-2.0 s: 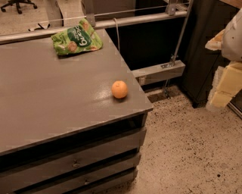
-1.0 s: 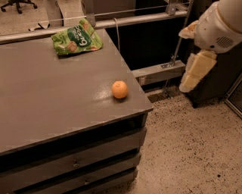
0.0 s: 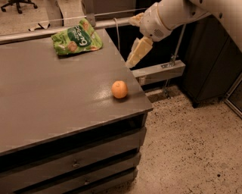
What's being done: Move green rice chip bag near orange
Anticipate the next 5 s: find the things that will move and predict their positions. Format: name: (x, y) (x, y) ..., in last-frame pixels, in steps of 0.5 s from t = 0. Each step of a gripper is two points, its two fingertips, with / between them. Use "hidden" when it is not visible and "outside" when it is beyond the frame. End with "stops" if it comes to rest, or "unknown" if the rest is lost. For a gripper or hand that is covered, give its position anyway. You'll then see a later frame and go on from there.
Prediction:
green rice chip bag: (76, 39) (76, 39) (76, 39) (76, 39) (76, 39) (76, 39) (76, 39) (76, 39) (74, 38) (70, 38) (70, 39)
robot gripper: (128, 66)/(129, 21) (126, 66)/(127, 22) (116, 63)/(118, 21) (103, 58)/(108, 18) (91, 51)/(101, 14) (83, 51)/(96, 17) (77, 53)/(92, 20) (74, 54)/(88, 24) (74, 49)/(82, 31) (76, 43)/(78, 38) (76, 42)/(77, 40)

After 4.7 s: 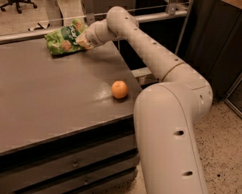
robot gripper: (76, 41)/(77, 39) (76, 42)/(77, 40) (79, 40)/(80, 38) (84, 39)/(84, 37) (90, 40)/(90, 37) (93, 40)/(97, 34) (89, 46)/(101, 27) (85, 50)/(104, 24) (81, 51)/(98, 27) (79, 49)/(92, 32) (81, 45)/(86, 37)

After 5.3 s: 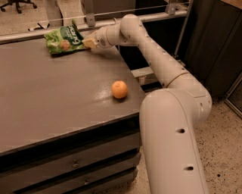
green rice chip bag: (65, 39) (64, 39) (62, 39) (63, 41) (67, 47) (72, 57) (76, 65) (80, 70) (85, 73) (89, 75) (90, 75)
robot gripper: (82, 42)/(84, 39) (82, 40)/(83, 38) (80, 37)/(81, 35) (81, 37)/(82, 35) (86, 41)/(87, 39) (92, 47)/(93, 45) (96, 53)/(97, 50) (101, 57)/(101, 54) (106, 61)/(106, 58) (110, 64)/(111, 61) (112, 66)/(113, 63)

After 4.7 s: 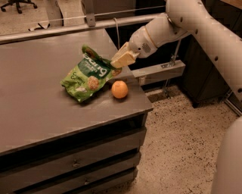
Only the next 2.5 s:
robot gripper: (112, 65)/(112, 62) (113, 66)/(113, 63) (113, 72)/(116, 58) (114, 77)/(119, 50) (115, 76)/(123, 45) (133, 77)/(145, 39)

